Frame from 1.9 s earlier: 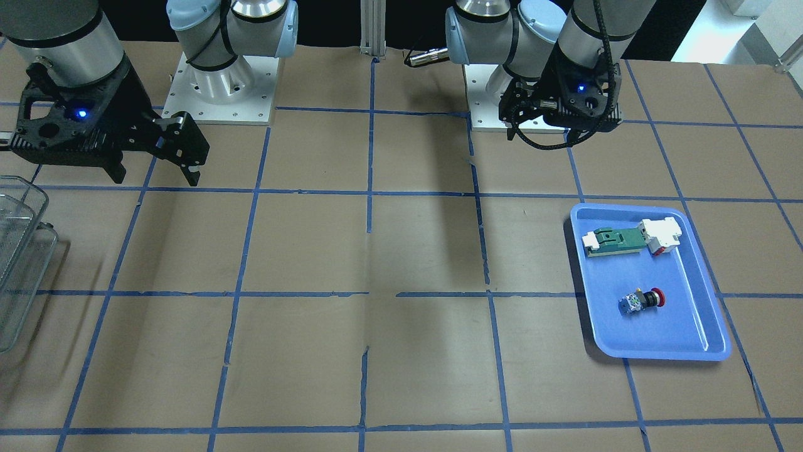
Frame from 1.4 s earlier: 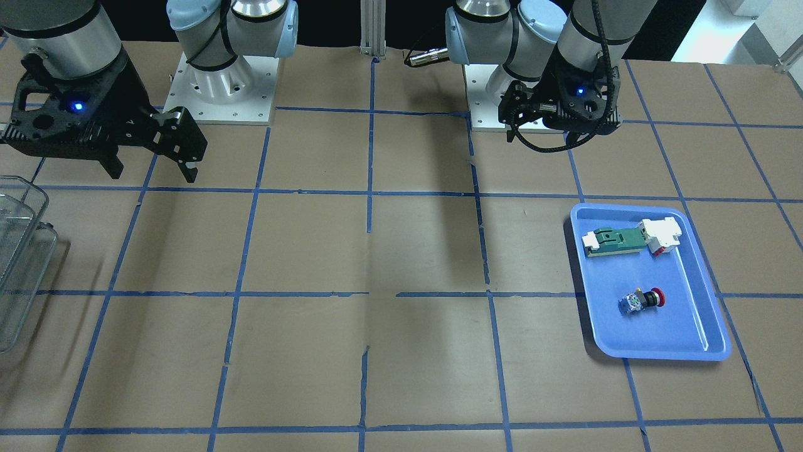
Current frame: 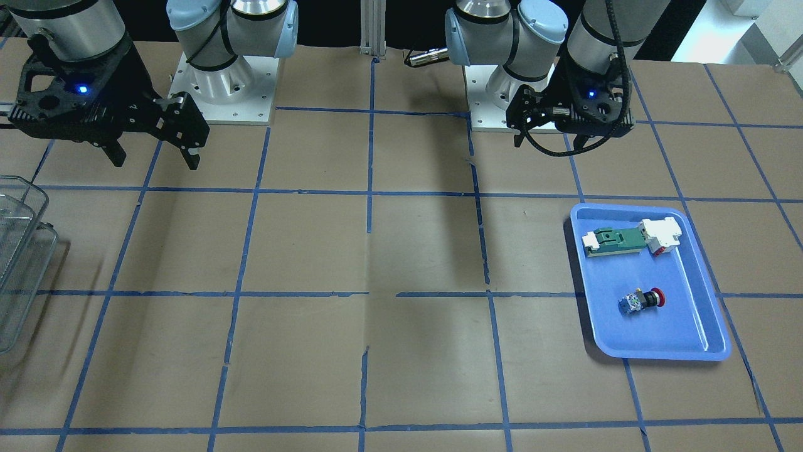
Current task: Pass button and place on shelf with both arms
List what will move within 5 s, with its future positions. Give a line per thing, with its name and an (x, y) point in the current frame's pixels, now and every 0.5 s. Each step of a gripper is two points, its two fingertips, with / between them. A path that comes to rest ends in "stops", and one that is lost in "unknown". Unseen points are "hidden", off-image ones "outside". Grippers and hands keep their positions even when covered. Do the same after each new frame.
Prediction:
robot's left gripper: (575, 149)/(521, 145) (658, 170)/(612, 180) (720, 187)/(695, 211) (743, 220)/(739, 253) (724, 250)/(731, 288) (696, 268)/(713, 307) (675, 281)/(698, 322) (658, 283)/(681, 324) (654, 283)/(676, 323) (649, 284)/(670, 324) (649, 287)/(668, 322)

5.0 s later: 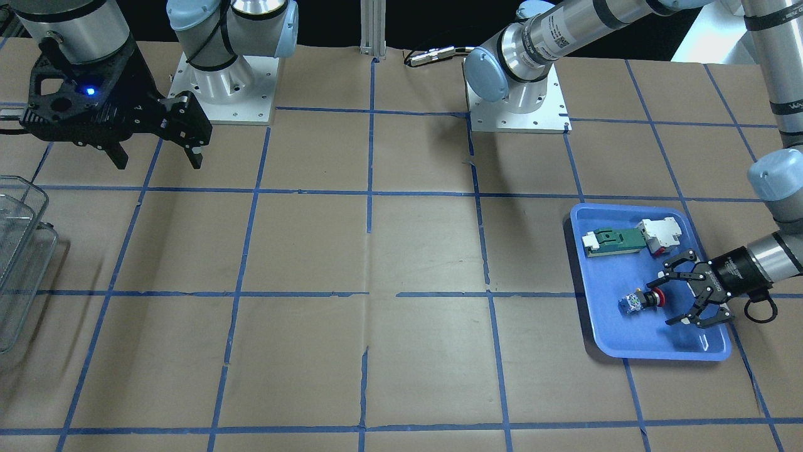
red-capped push button: (642, 300) (645, 299) (638, 293) (613, 276) (556, 257) (452, 235) (347, 213) (315, 205) (295, 198) (289, 192) (283, 185)
robot's left gripper: (649, 286)/(668, 322) (649, 296)/(658, 313) (652, 290)/(661, 308) (650, 276)/(659, 295) (565, 253)/(571, 274) (438, 220)/(440, 244) (359, 210)/(360, 234) (325, 204)/(326, 227) (307, 193)/(308, 215) (296, 183)/(297, 205) (293, 180)/(293, 202)
robot's right gripper: (199, 164)/(132, 165) (199, 165)/(132, 165) (199, 163)/(131, 163) (192, 158)/(121, 167) (188, 150)/(119, 173) (191, 128)/(137, 168) (214, 122)/(190, 172) (225, 132)/(211, 182) (251, 158)/(242, 209) (266, 157)/(255, 209) (278, 152)/(266, 203)

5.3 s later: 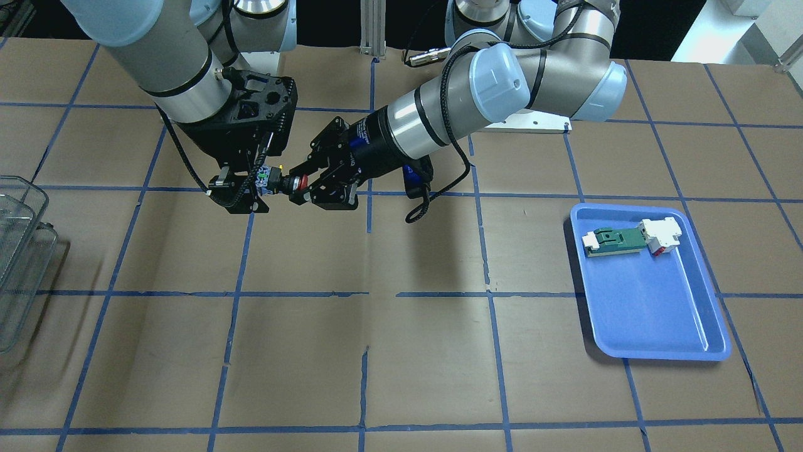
red-capped push button: (280, 182) (280, 182) (279, 182) (279, 183) (228, 201) (177, 218) hidden hidden hidden hidden hidden
robot's left gripper: (293, 179)/(293, 201) (292, 175)/(292, 197) (292, 174)/(292, 196) (292, 171)/(293, 198) (308, 166)/(312, 217) (400, 228)/(409, 275) (500, 242)/(485, 279) (572, 207)/(530, 228) (606, 167)/(549, 175) (600, 166)/(543, 171) (587, 144)/(531, 144)
robot's right gripper: (278, 155)/(266, 206) (277, 162)/(266, 208) (274, 177)/(268, 200) (273, 177)/(267, 200) (258, 185)/(252, 208) (142, 220)/(128, 243) outside outside outside (11, 184)/outside (136, 153)/(80, 191)

